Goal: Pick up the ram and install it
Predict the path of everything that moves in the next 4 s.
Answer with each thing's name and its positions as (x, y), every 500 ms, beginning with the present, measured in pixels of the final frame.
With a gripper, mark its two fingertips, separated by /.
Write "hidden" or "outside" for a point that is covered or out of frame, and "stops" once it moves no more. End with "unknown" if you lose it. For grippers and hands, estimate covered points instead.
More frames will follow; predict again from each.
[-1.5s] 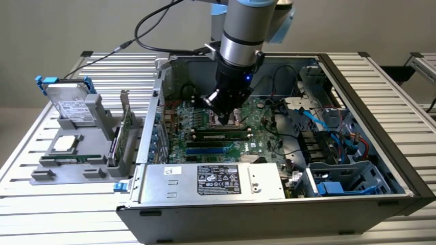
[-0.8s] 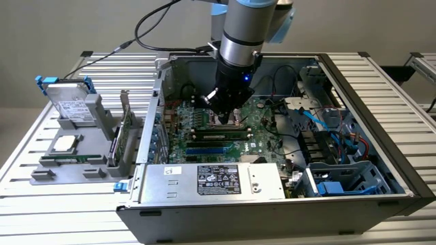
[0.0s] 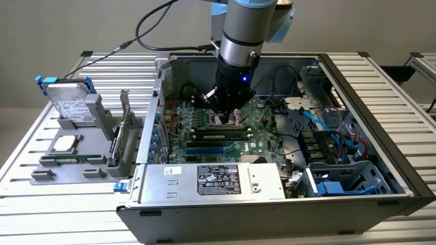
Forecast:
gripper: (223, 120)/(223, 120) (224, 120)/(223, 120) (224, 120)/(224, 120) (225, 119)/(225, 119) (226, 119)/(225, 119) (227, 119)/(227, 119) (229, 119)/(228, 119) (229, 124)/(229, 124) (230, 129)/(230, 129)

